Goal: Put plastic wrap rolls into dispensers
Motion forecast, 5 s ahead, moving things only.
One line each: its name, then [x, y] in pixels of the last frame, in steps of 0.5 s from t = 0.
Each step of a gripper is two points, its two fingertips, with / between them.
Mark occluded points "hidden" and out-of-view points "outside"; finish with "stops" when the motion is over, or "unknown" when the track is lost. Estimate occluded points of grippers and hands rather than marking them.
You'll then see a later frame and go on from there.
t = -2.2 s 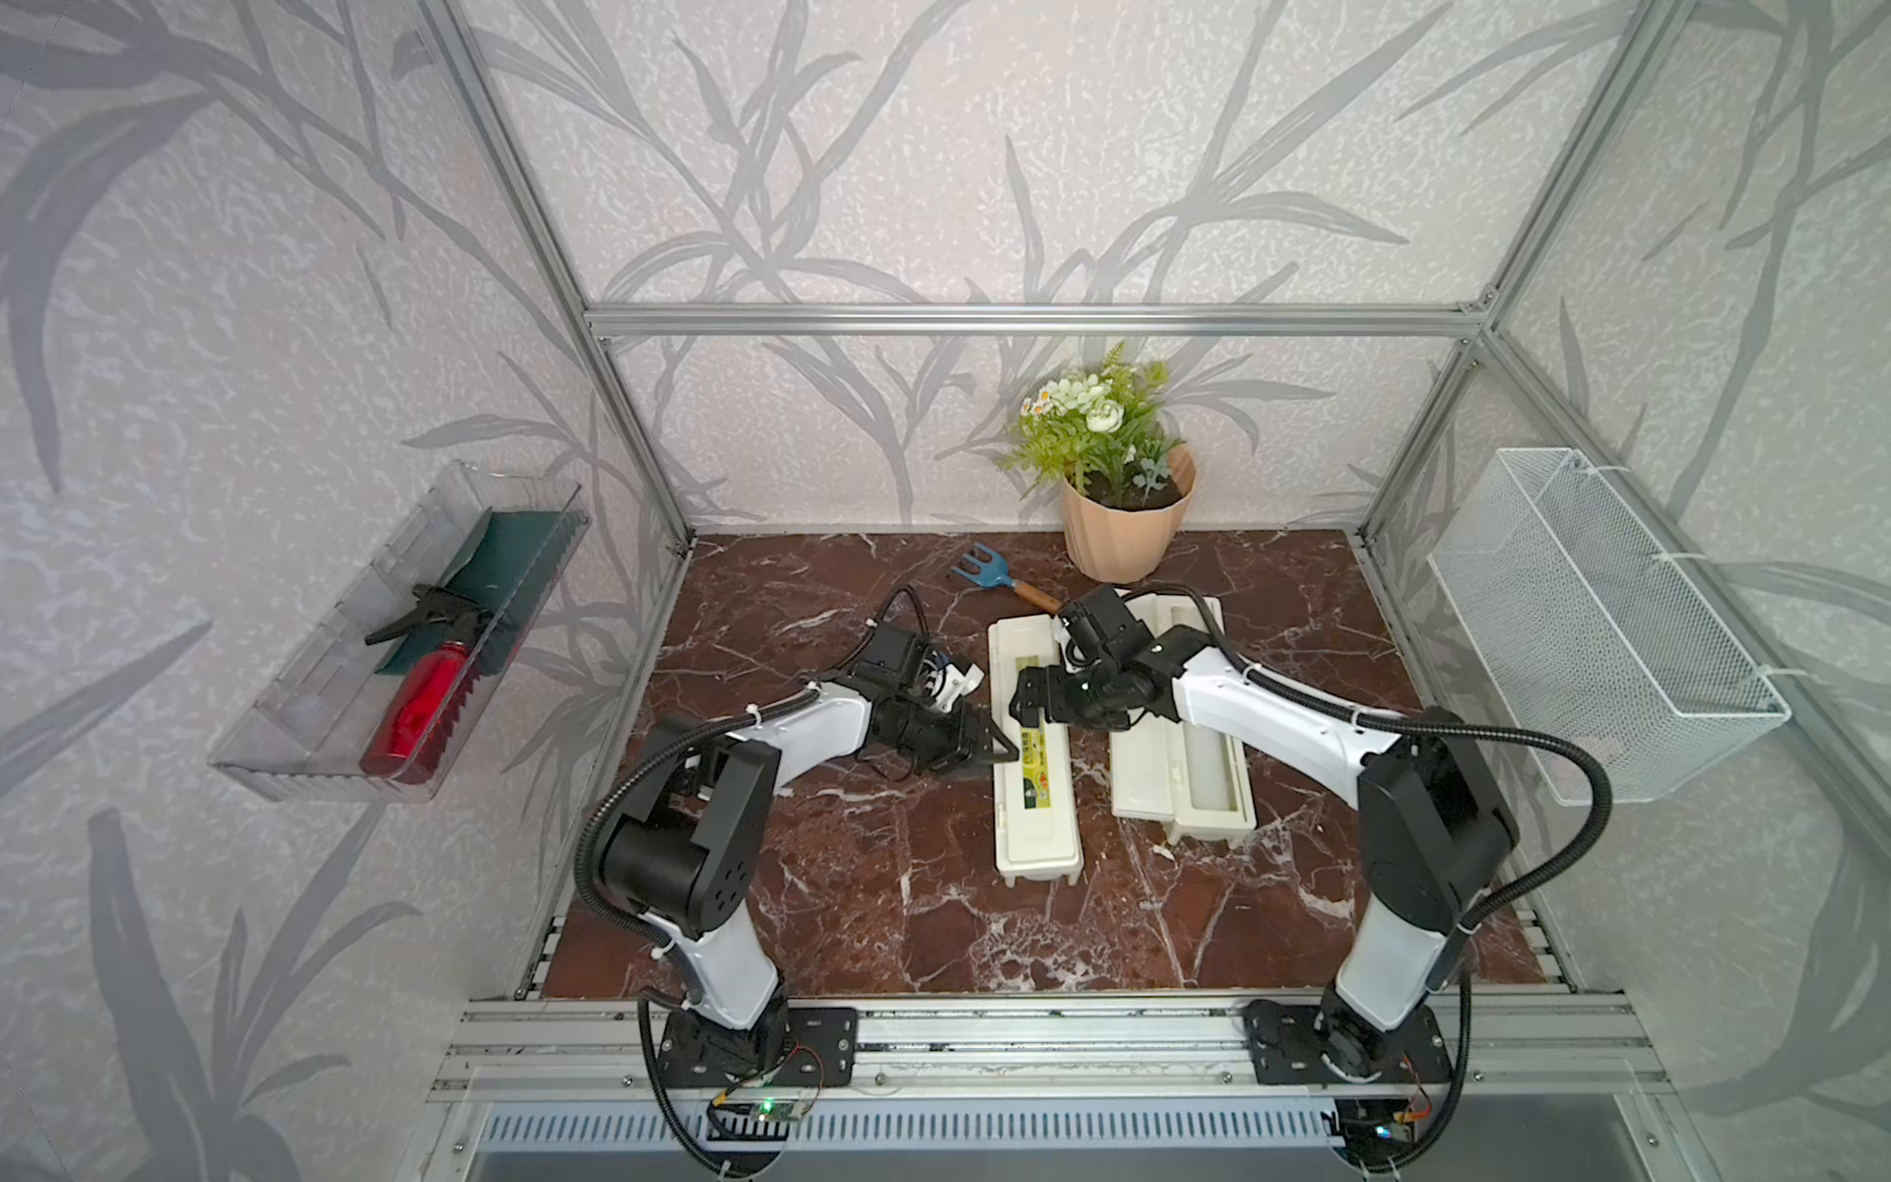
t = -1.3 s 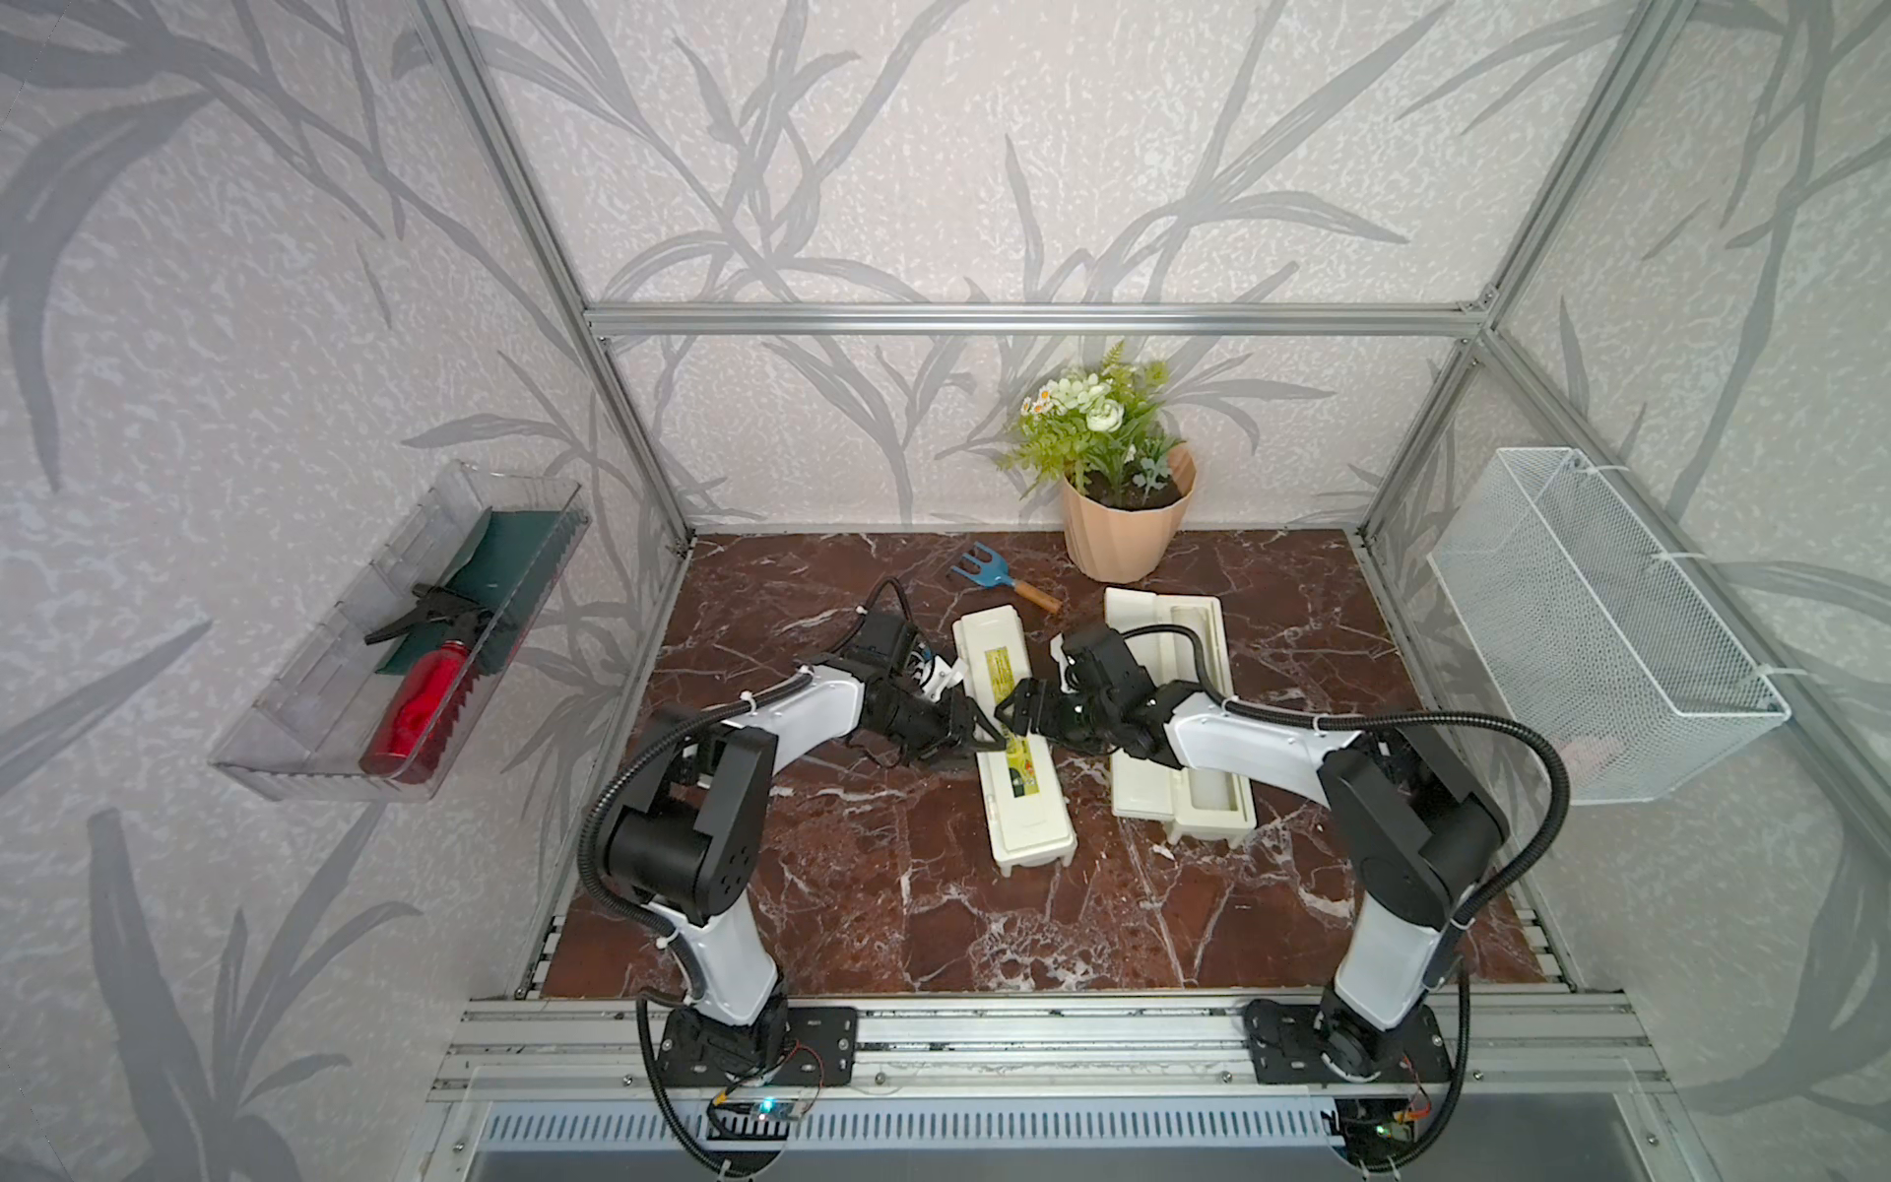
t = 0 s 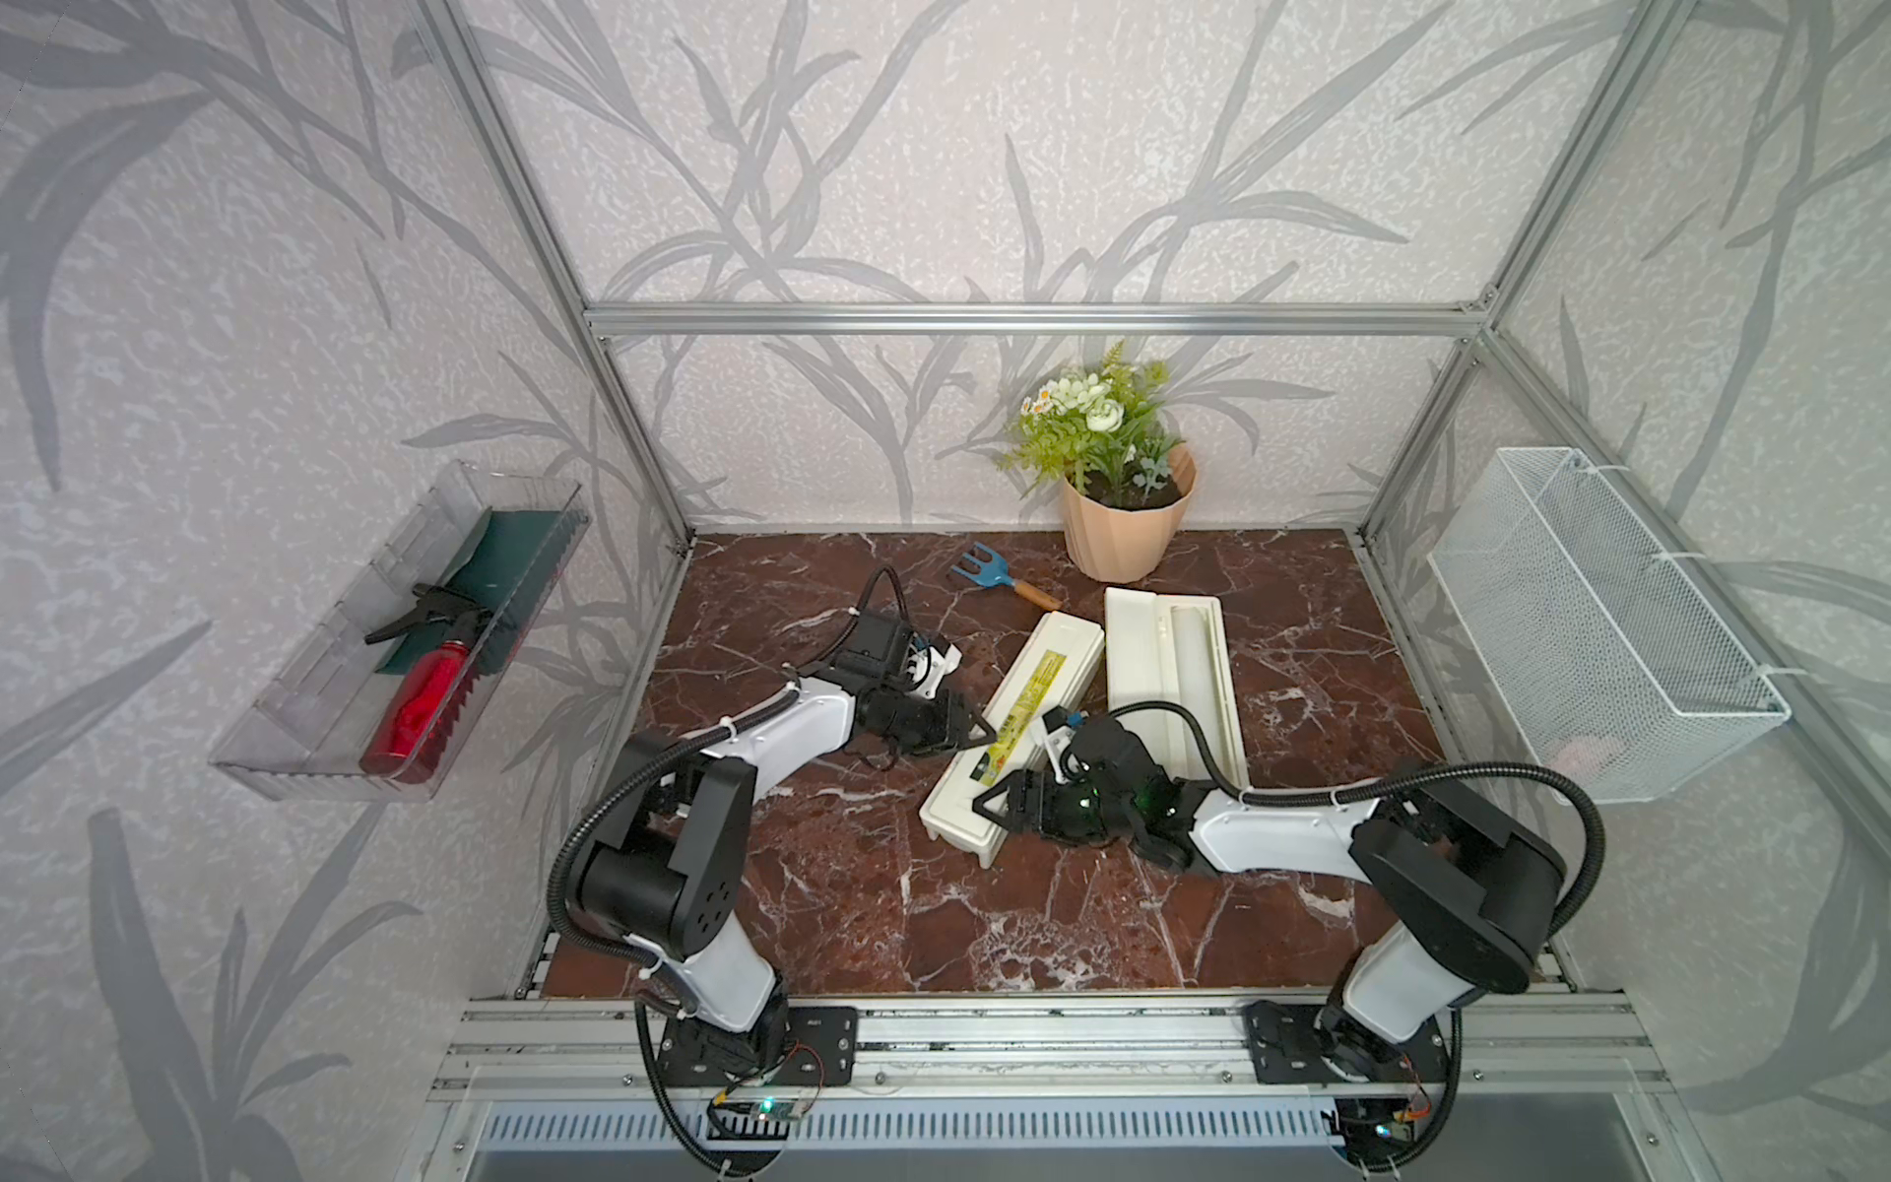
robot's left gripper: [969, 746]/[996, 739] [967, 740]/[993, 734] [969, 741]/[995, 735] [951, 750]/[979, 744] [925, 751]/[954, 741] [944, 781]/[970, 768] [959, 792]/[976, 780] [965, 789]/[979, 779] [961, 793]/[974, 783] [953, 769]/[965, 761] [948, 791]/[963, 782]
robot's right gripper: [974, 808]/[1010, 818] [971, 799]/[993, 813] [974, 796]/[1006, 809] [970, 777]/[998, 789] [954, 770]/[983, 780] [973, 798]/[1008, 805] [979, 816]/[1022, 826] [976, 831]/[1032, 839] [986, 824]/[1023, 829] [954, 823]/[978, 831] [982, 797]/[1033, 807]

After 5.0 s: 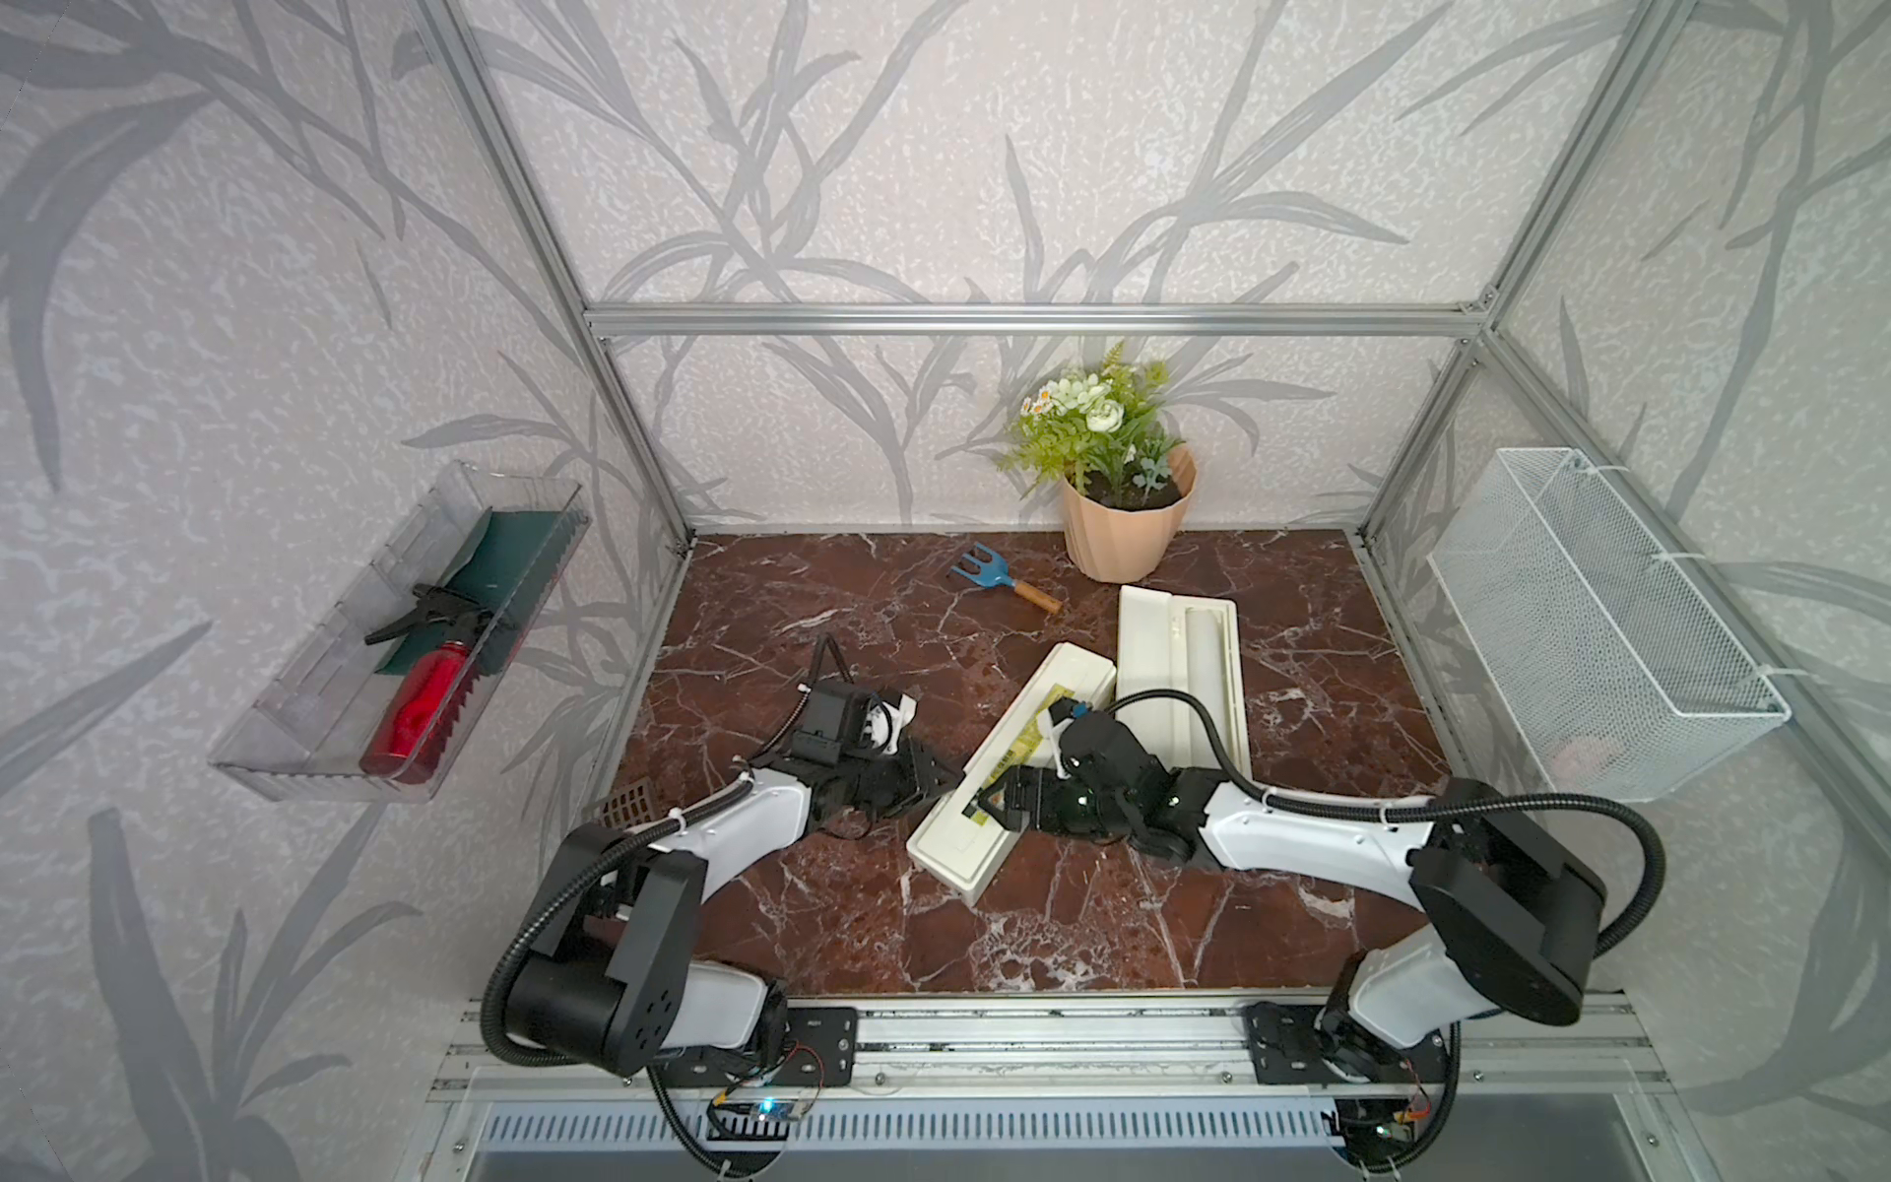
cream plastic wrap dispenser with yellow label: [1013, 771] [1004, 777] [957, 748] [947, 745] [950, 741] [961, 731] stops
robot's left gripper: [948, 791]/[963, 782] [921, 803]/[939, 792] [882, 756]/[908, 741] [918, 670]/[941, 655] [928, 651]/[948, 637] [930, 639]/[949, 628] [929, 639]/[955, 628] [946, 640]/[983, 637] [947, 699]/[993, 700] [943, 704]/[1001, 708] [937, 716]/[994, 717]
robot's right gripper: [982, 797]/[1033, 807] [989, 770]/[1047, 780] [948, 736]/[995, 738] [960, 660]/[1003, 672] [959, 639]/[988, 652] [964, 615]/[983, 625] [957, 632]/[988, 644] [999, 593]/[1038, 599] [1029, 641]/[1071, 648] [1040, 638]/[1080, 646] [1047, 645]/[1085, 654]

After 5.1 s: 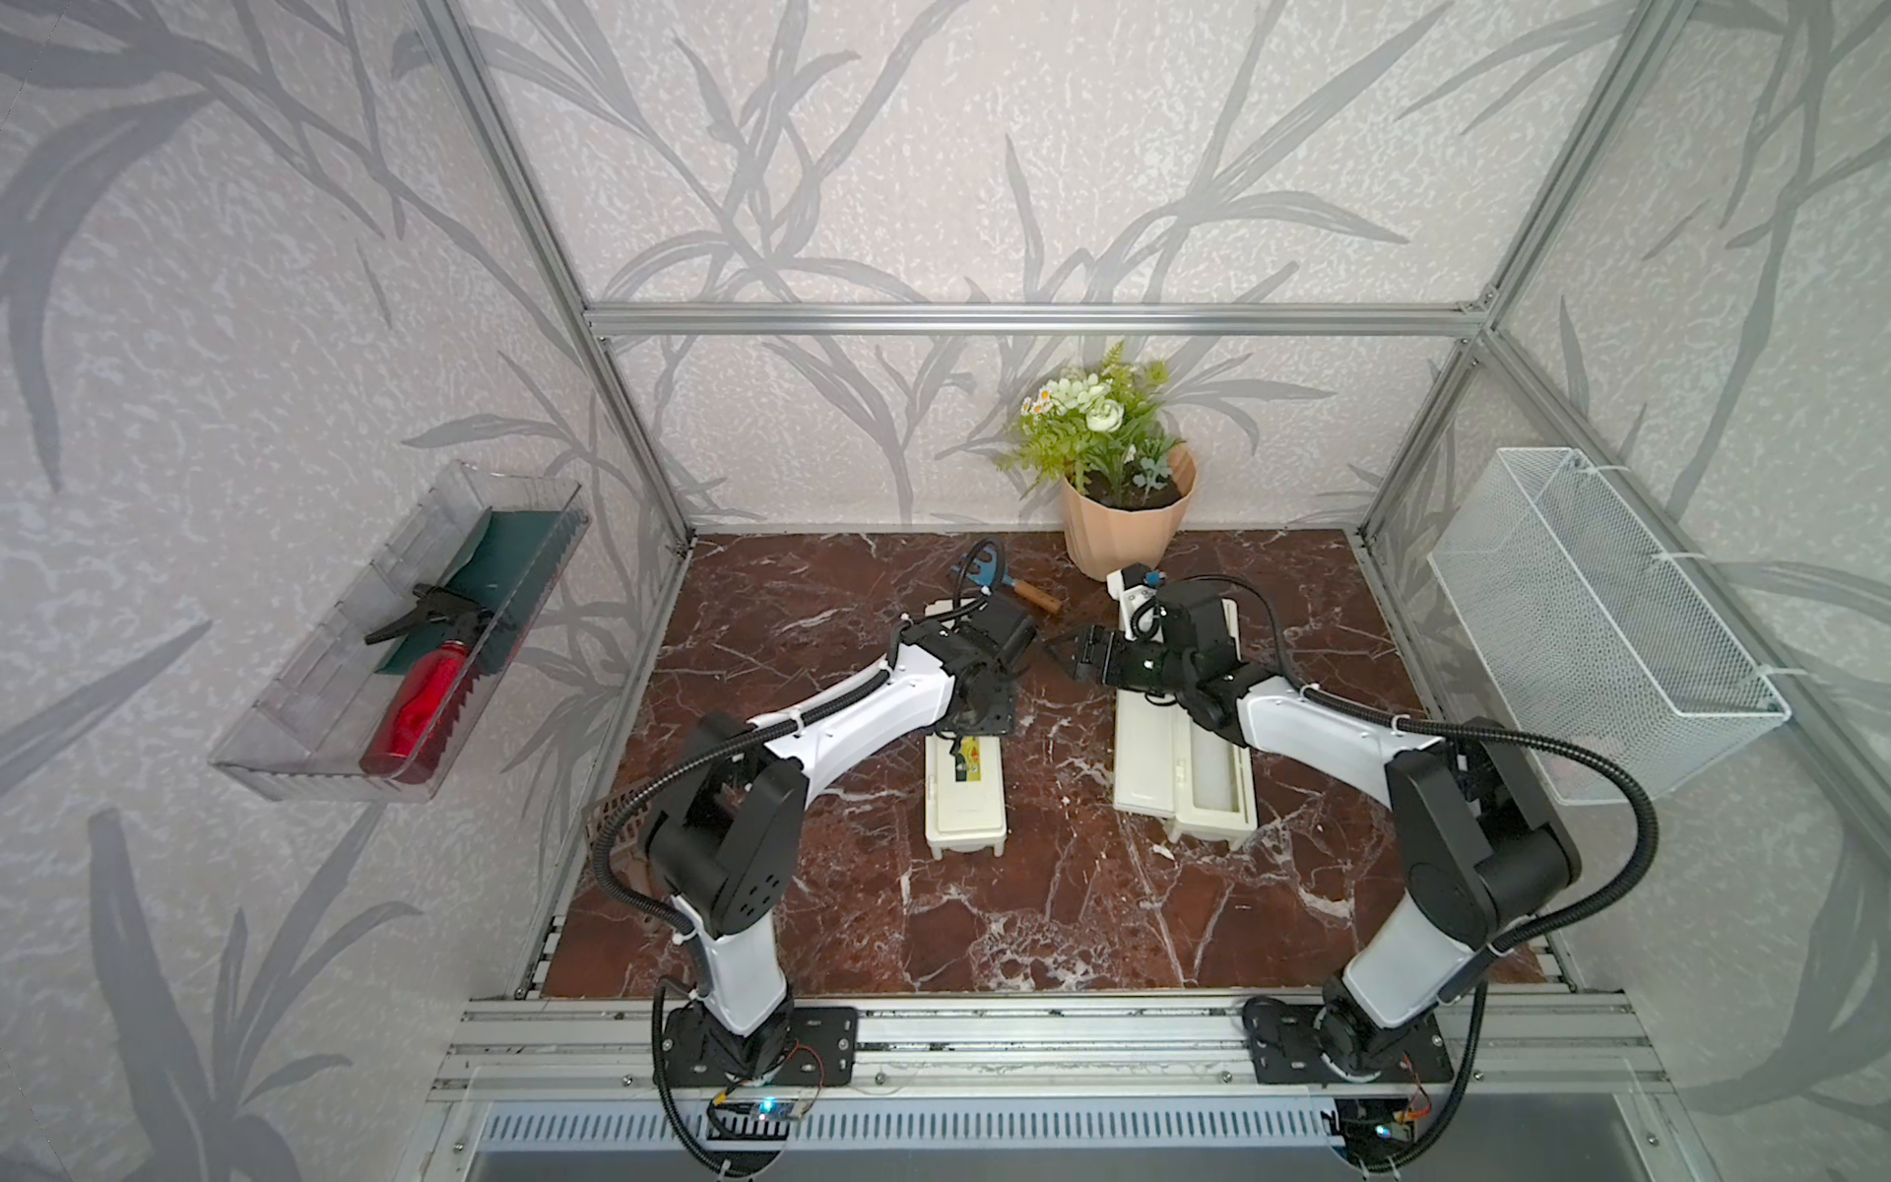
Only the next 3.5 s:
cream plastic wrap dispenser with yellow label: [963, 727] [963, 727] [959, 725] [954, 724] [935, 726] stops
robot's left gripper: [938, 716]/[993, 717] [939, 715]/[993, 716] [937, 715]/[987, 709] [936, 714]/[983, 706] [867, 660]/[935, 643] [742, 678]/[822, 656] [727, 719]/[801, 697] [729, 705]/[801, 688]
robot's right gripper: [1046, 645]/[1085, 654] [1050, 662]/[1074, 666] [998, 677]/[1005, 677] [974, 680]/[979, 680] [911, 667]/[917, 667] [914, 693]/[954, 675] [1209, 691]/[1284, 683] [1209, 686]/[1281, 678]

